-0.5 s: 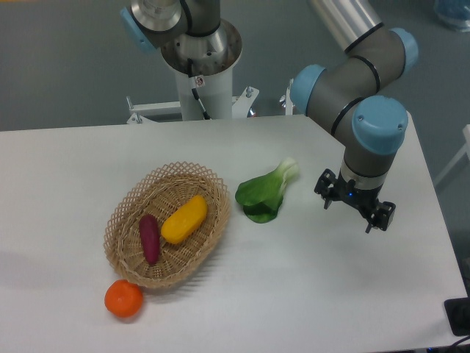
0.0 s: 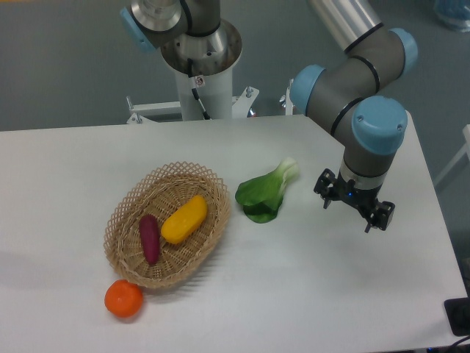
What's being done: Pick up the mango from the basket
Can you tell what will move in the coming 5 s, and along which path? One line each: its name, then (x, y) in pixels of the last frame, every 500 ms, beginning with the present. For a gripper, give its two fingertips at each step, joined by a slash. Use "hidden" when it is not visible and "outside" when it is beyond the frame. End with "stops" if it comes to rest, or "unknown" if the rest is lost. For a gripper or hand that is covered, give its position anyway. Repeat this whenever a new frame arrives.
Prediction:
yellow mango: (184, 219) (184, 219) (184, 219) (184, 219) (184, 219) (184, 219) (184, 219) (184, 219) (176, 221) (189, 222) (222, 223)
gripper: (367, 228)/(329, 206) (357, 230)/(319, 209) (329, 238)/(289, 218) (257, 251)/(222, 227) (215, 233)/(184, 207) (193, 226)/(166, 199) (196, 229)/(169, 202) (192, 231)/(165, 205) (186, 228)/(170, 213) (186, 225)/(173, 212) (229, 231)/(213, 220)

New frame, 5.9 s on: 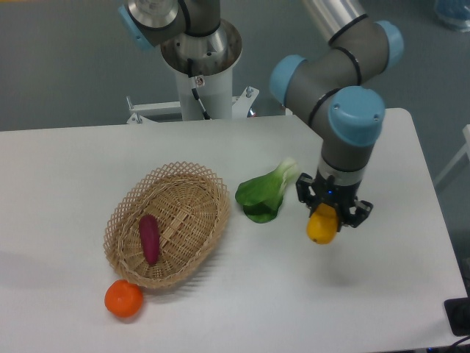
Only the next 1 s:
yellow mango: (324, 222) (357, 225) (369, 229)
gripper: (337, 227)/(321, 219) (370, 228)/(353, 221) (381, 232)/(364, 224)

